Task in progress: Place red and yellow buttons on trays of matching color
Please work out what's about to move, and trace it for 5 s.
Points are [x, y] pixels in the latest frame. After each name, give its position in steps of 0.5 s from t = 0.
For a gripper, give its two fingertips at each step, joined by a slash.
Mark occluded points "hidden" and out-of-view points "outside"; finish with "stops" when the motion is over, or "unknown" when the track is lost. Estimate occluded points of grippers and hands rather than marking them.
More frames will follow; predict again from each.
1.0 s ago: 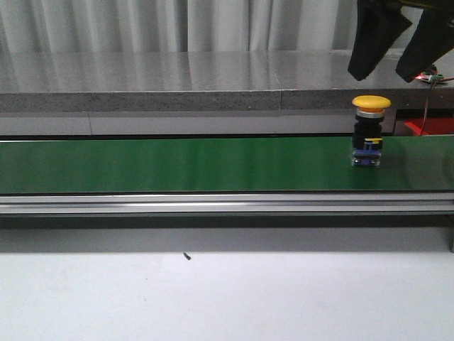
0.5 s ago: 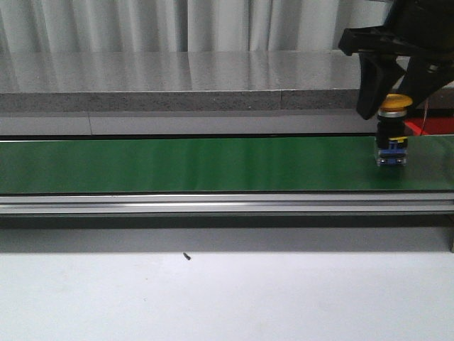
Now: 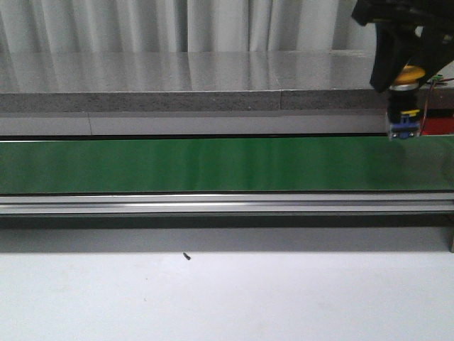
robot's right gripper: [384, 90]/[412, 90] outside outside outside outside outside outside stops

